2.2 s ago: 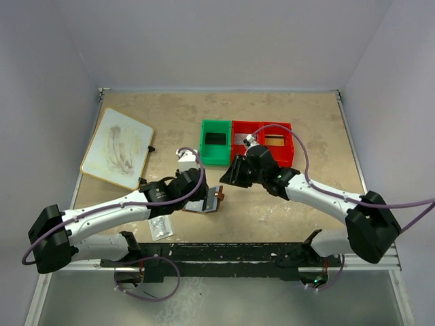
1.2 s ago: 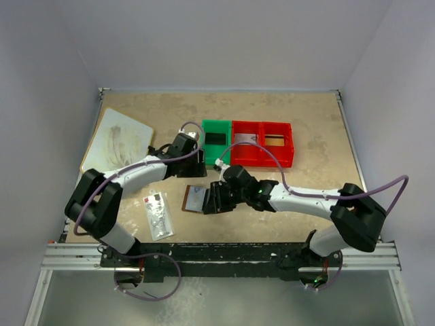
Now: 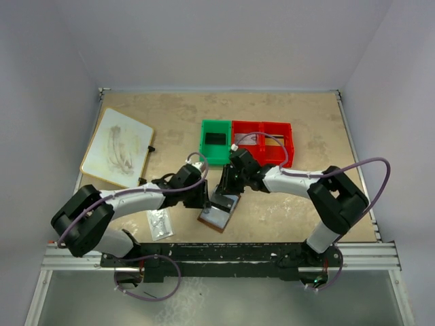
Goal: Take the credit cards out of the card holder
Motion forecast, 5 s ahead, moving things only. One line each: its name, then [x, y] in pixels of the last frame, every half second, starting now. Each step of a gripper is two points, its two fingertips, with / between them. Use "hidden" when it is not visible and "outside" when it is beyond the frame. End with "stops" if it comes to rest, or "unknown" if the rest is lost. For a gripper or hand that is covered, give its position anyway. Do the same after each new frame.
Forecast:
brown card holder: [220, 210] [221, 208] [221, 208] [221, 208] [221, 208] [221, 209] [218, 204] [209, 202] stops
black credit card: [222, 203] [222, 202] [221, 201] [221, 202] [221, 202] [222, 202] [215, 199] [203, 198] stops
robot's left gripper: [203, 205]/[210, 205] [195, 204]/[205, 203] [209, 179]/[221, 180] [212, 184]/[223, 188] [210, 182]/[220, 188] [215, 193]/[219, 195] [206, 192]/[207, 193] [189, 198]/[193, 197] [183, 188]/[198, 186] [189, 191]/[196, 191] [188, 195]/[197, 196]
robot's right gripper: [217, 192]/[221, 193] [219, 187]/[224, 187] [224, 204]/[228, 206] [222, 208]/[226, 210] [222, 210]/[227, 212] [223, 211]/[228, 213] [222, 207]/[227, 210] [210, 203]/[215, 206] [206, 203]/[210, 206] stops

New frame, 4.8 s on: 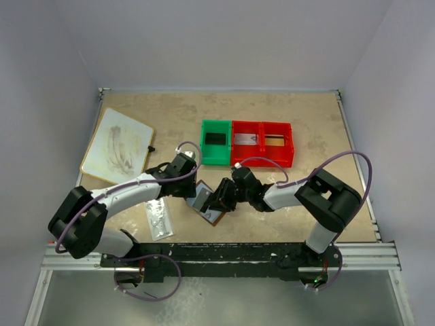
robot's left gripper: [187, 194]/[196, 194] [184, 197]/[193, 197] [185, 199]/[192, 199] [185, 198]/[191, 198] [185, 198]/[191, 198] [181, 198]/[191, 197] [195, 188]/[204, 187] [197, 198]/[202, 198] [196, 198]/[198, 198] stops
robot's right gripper: [205, 204]/[209, 207] [207, 204]/[211, 207] [205, 201]/[209, 205] [206, 202]/[208, 203] [208, 202]/[208, 202] [213, 203]/[213, 203] [212, 203]/[212, 203] [212, 203]/[212, 203] [212, 202]/[212, 202] [209, 198]/[210, 199] [208, 195]/[208, 196]

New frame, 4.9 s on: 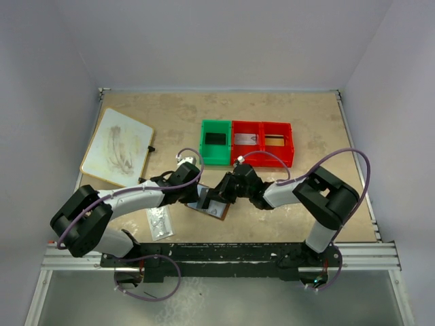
black credit card: [205, 198] [205, 198] [206, 198] [207, 199] [210, 198] [218, 189] [225, 174] [225, 158] hidden hidden hidden
robot's left gripper: [197, 198]/[198, 198] [197, 198]/[198, 198] [197, 198]/[198, 198] [197, 199]/[199, 199] [196, 198]/[198, 198] [186, 187]/[194, 186] [162, 173]/[181, 170] [139, 164]/[160, 161] [129, 167]/[150, 161] [126, 165]/[147, 159] [122, 165]/[143, 157]
robot's right gripper: [207, 195]/[208, 196] [208, 196]/[208, 196] [211, 198]/[211, 198] [208, 195]/[208, 196] [212, 196]/[212, 196] [218, 187]/[218, 187] [228, 169]/[228, 169] [225, 154]/[225, 154] [215, 144]/[215, 144] [215, 139]/[215, 139] [216, 129]/[216, 129]

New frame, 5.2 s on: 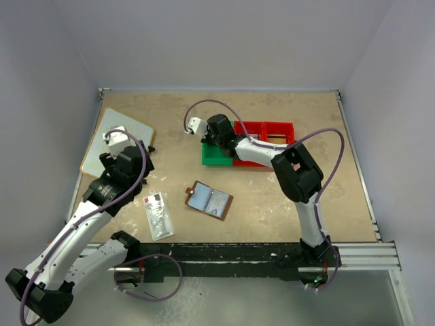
robot's left gripper: [121, 165]/[143, 157] [120, 165]/[141, 156] [120, 165]/[141, 157] [120, 165]/[141, 156] [120, 165]/[141, 157] [120, 165]/[141, 157] [120, 165]/[141, 157] [120, 165]/[141, 156] [120, 165]/[142, 157] [130, 168]/[151, 161] [162, 193]/[178, 185]
robot's right gripper: [217, 133]/[217, 133] [216, 132]/[216, 132] [217, 134]/[217, 132] [216, 138]/[217, 134] [213, 137]/[215, 134] [214, 134]/[214, 134] [217, 147]/[217, 147] [219, 143]/[219, 143] [218, 143]/[219, 142] [216, 132]/[220, 132] [216, 182]/[221, 180]

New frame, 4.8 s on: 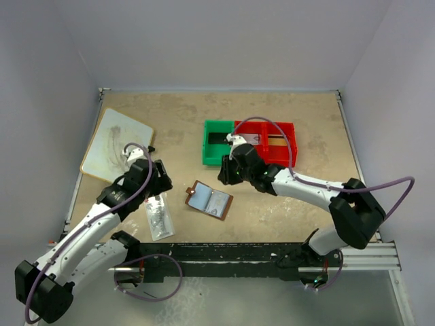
brown card holder: [209, 200] [209, 200] [209, 200] [208, 201] [205, 206] [214, 207] [224, 208] [225, 208] stops
robot's left gripper: [151, 187]/[169, 180] [174, 203]/[187, 196] [183, 208]/[195, 203] [191, 207]/[195, 205] [190, 207]/[194, 205] [200, 202]/[204, 201] [221, 194]/[226, 193] [211, 183]/[221, 183] [189, 197]/[201, 194] [196, 204]/[207, 201] [207, 212]/[214, 212]
robot's right gripper: [218, 176]/[223, 175] [216, 186]/[222, 185] [217, 190]/[222, 189] [220, 194]/[223, 193] [217, 210]/[220, 210] [222, 218]/[225, 218] [224, 221]/[228, 221] [229, 215]/[235, 216] [224, 192]/[229, 191] [221, 200]/[225, 199] [223, 206]/[226, 205]

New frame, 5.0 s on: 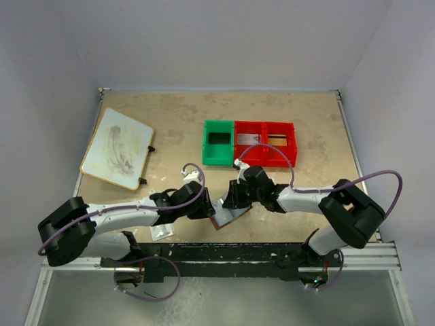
robot's left gripper: [207, 212]/[214, 212] [210, 213]/[214, 213] [209, 213]/[213, 213] [209, 212]/[213, 212] [212, 204]/[220, 203] [218, 211]/[224, 211] stops
robot's right gripper: [223, 205]/[226, 205] [225, 207]/[227, 207] [227, 206]/[227, 206] [230, 205]/[230, 205] [232, 204]/[232, 204] stops

